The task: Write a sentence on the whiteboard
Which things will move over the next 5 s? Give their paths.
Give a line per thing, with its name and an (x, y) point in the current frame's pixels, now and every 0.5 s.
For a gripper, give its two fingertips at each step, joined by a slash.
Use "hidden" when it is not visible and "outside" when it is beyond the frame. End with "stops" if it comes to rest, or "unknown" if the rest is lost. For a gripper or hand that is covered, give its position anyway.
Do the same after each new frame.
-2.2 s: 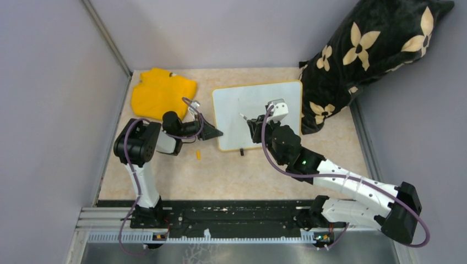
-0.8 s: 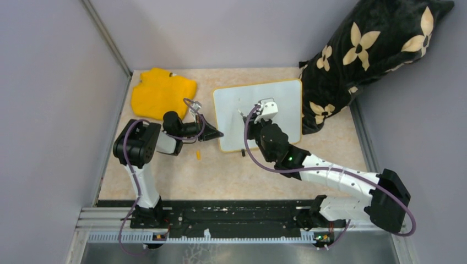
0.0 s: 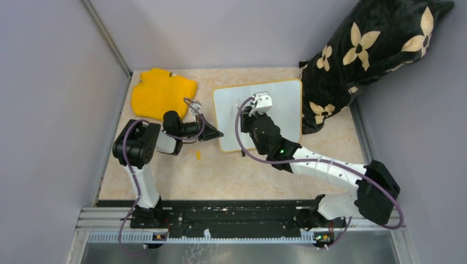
robot's right gripper: (241, 110)/(243, 110) (240, 109)/(243, 108) (236, 109)/(238, 108) (235, 112)/(237, 112) (242, 115)/(244, 114) (240, 119)/(242, 118) (237, 121)/(239, 120) (248, 112)/(250, 111) (247, 113)/(249, 113) (247, 115)/(249, 114) (247, 120)/(249, 119)

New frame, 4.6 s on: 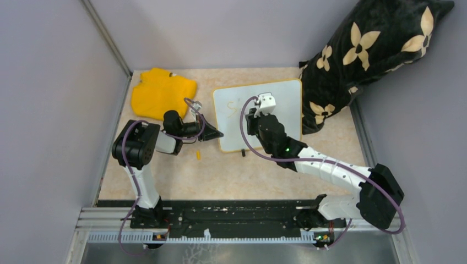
white marker pen: (247, 117) (248, 120) (248, 120) (249, 117) (250, 117) (251, 119) (252, 116) (253, 117) (256, 117) (258, 119) (260, 117)
robot's right gripper: (247, 115)/(249, 115) (247, 120)/(249, 120) (247, 116)/(249, 116) (249, 114)/(251, 113) (251, 115)/(253, 115) (251, 118)/(253, 117) (251, 116)/(253, 116) (252, 113)/(254, 113) (256, 113)/(258, 113) (257, 117)/(259, 117) (259, 119)/(261, 118)

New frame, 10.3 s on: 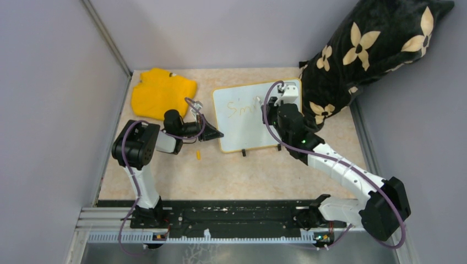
white marker pen: (263, 107) (265, 114) (266, 121) (268, 119) (270, 118) (271, 117) (271, 115) (270, 115) (271, 118) (277, 120) (279, 120)
robot's right gripper: (263, 106)/(265, 106) (264, 113)/(266, 113) (267, 121)/(269, 121) (269, 118)/(271, 118) (269, 117)/(271, 117) (272, 116)/(274, 116) (272, 113)/(274, 113) (269, 113)/(271, 113) (271, 119)/(273, 119) (277, 120)/(279, 120) (280, 118)/(282, 118)

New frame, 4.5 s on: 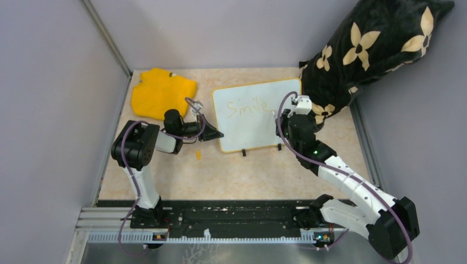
white marker pen: (277, 120) (279, 120) (279, 119) (277, 122) (281, 123) (261, 135) (249, 140) (247, 141) stops
robot's right gripper: (278, 119)/(280, 120) (280, 118)/(282, 118) (280, 118)/(282, 118) (278, 120)/(280, 120) (281, 125)/(283, 126) (261, 133)/(263, 132) (249, 137)/(251, 137) (244, 142)/(246, 141) stops

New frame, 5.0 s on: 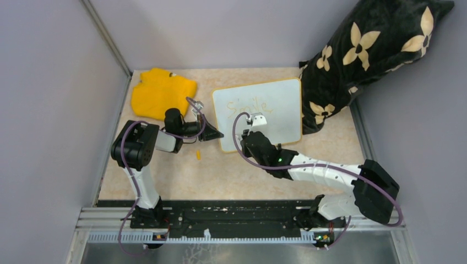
white marker pen: (243, 141) (239, 144) (243, 146) (243, 148) (240, 149) (244, 145) (248, 138) (249, 141) (250, 146) (254, 147) (250, 144)
robot's right gripper: (242, 142)/(244, 141) (237, 144)/(239, 143) (244, 147)/(245, 146) (244, 149)/(246, 148) (239, 150)/(241, 150) (242, 143)/(244, 142) (248, 136)/(250, 135) (247, 136)/(249, 135) (249, 144)/(251, 144) (255, 147)/(257, 147) (250, 143)/(252, 143)

